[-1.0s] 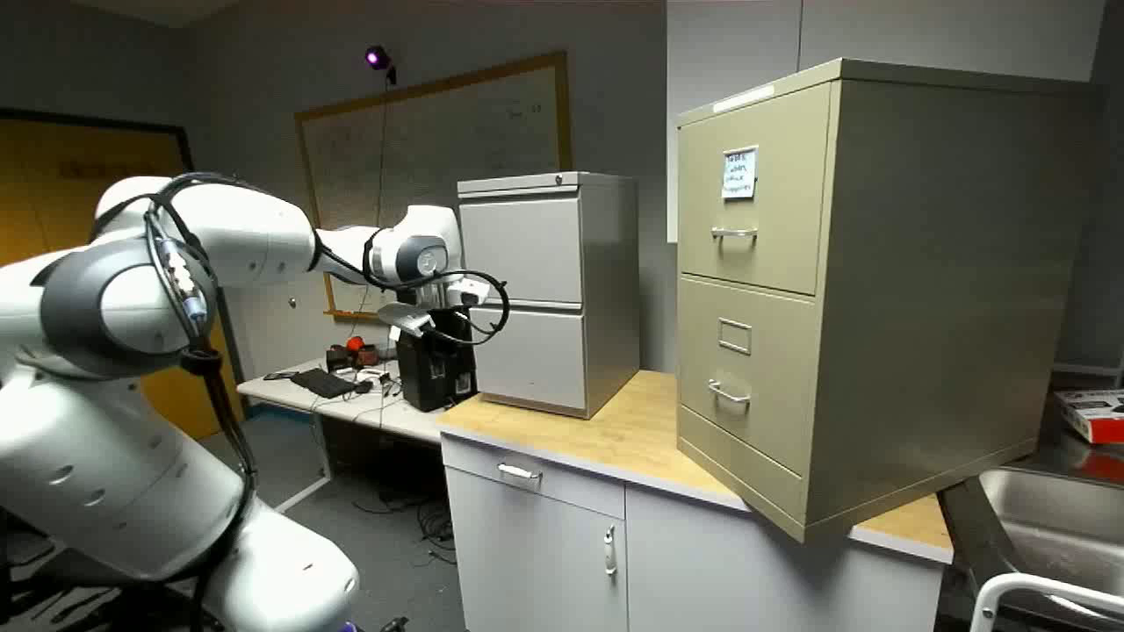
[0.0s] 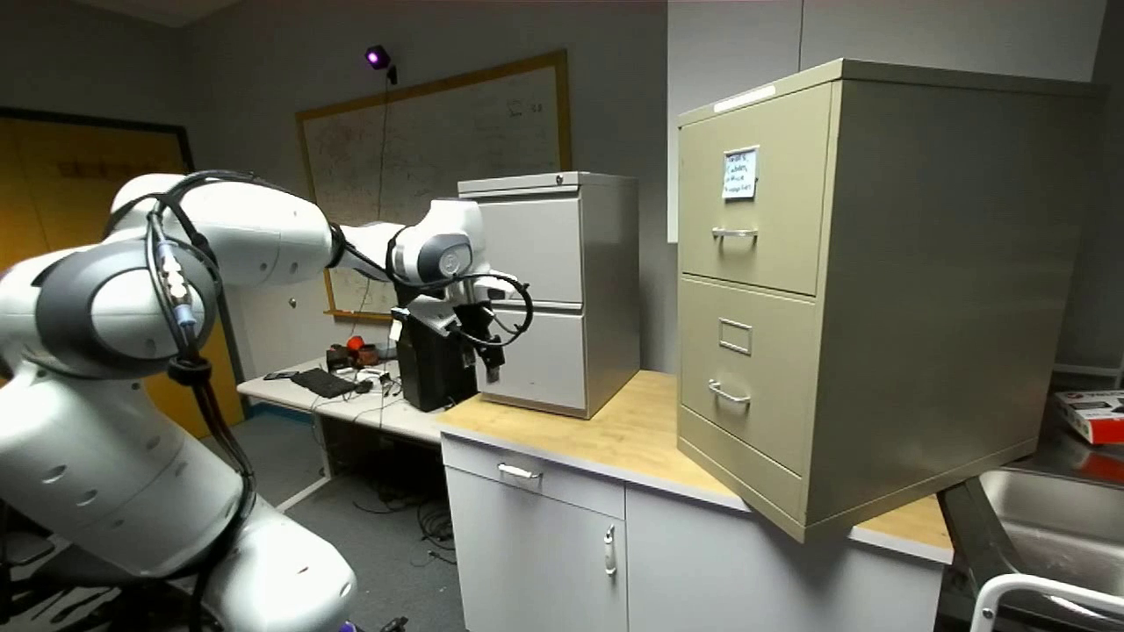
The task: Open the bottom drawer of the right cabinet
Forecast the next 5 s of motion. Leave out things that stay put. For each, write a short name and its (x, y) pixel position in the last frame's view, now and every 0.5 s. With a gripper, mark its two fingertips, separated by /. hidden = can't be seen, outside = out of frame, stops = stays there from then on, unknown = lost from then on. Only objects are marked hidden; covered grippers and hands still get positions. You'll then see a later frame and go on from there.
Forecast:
gripper: (494, 379)/(472, 363) (581, 357)/(565, 331) (652, 377)/(645, 345) (704, 393)/(709, 356) (715, 407)/(724, 370) (716, 407)/(724, 371) (708, 420)/(714, 384) (716, 422)/(719, 385) (736, 448)/(744, 407) (734, 443)/(744, 408) (734, 409)/(735, 401)

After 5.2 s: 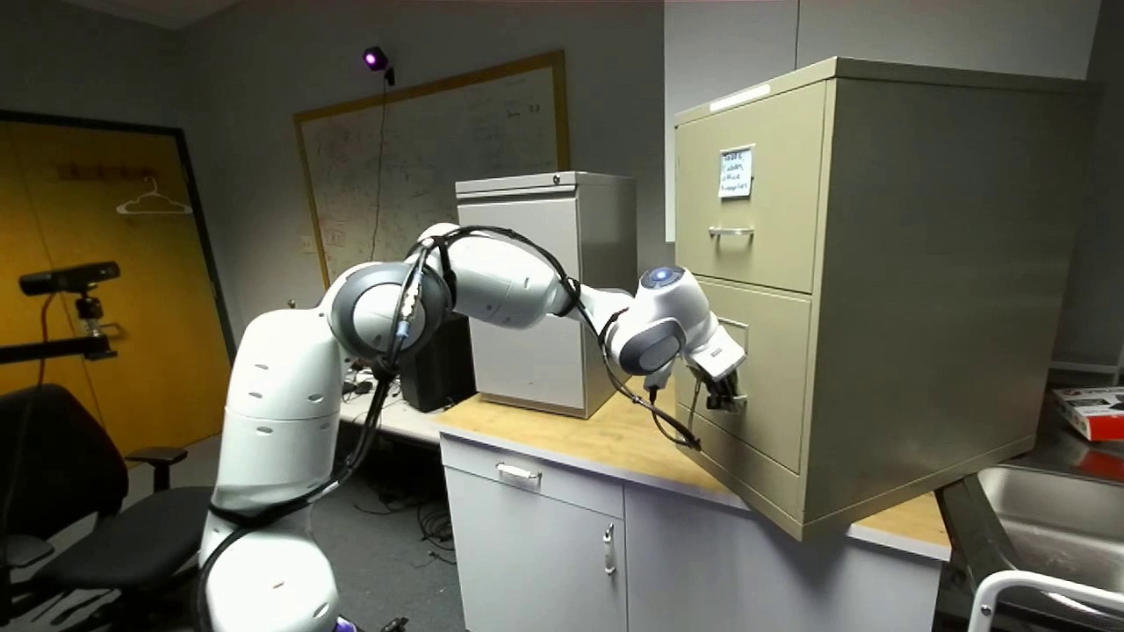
beige metal filing drawer: (745, 369) (743, 369) (736, 377) (725, 384) (715, 390) (710, 391) (701, 396) stops
gripper: (733, 408)/(734, 401) (735, 409)/(735, 402) (717, 416)/(718, 409) (693, 424)/(693, 417) (675, 430)/(675, 423) (670, 430)/(670, 423) (634, 436)/(633, 429) (621, 440)/(619, 432) (620, 440)/(619, 433) (619, 441)/(617, 434) (612, 426)/(607, 406)

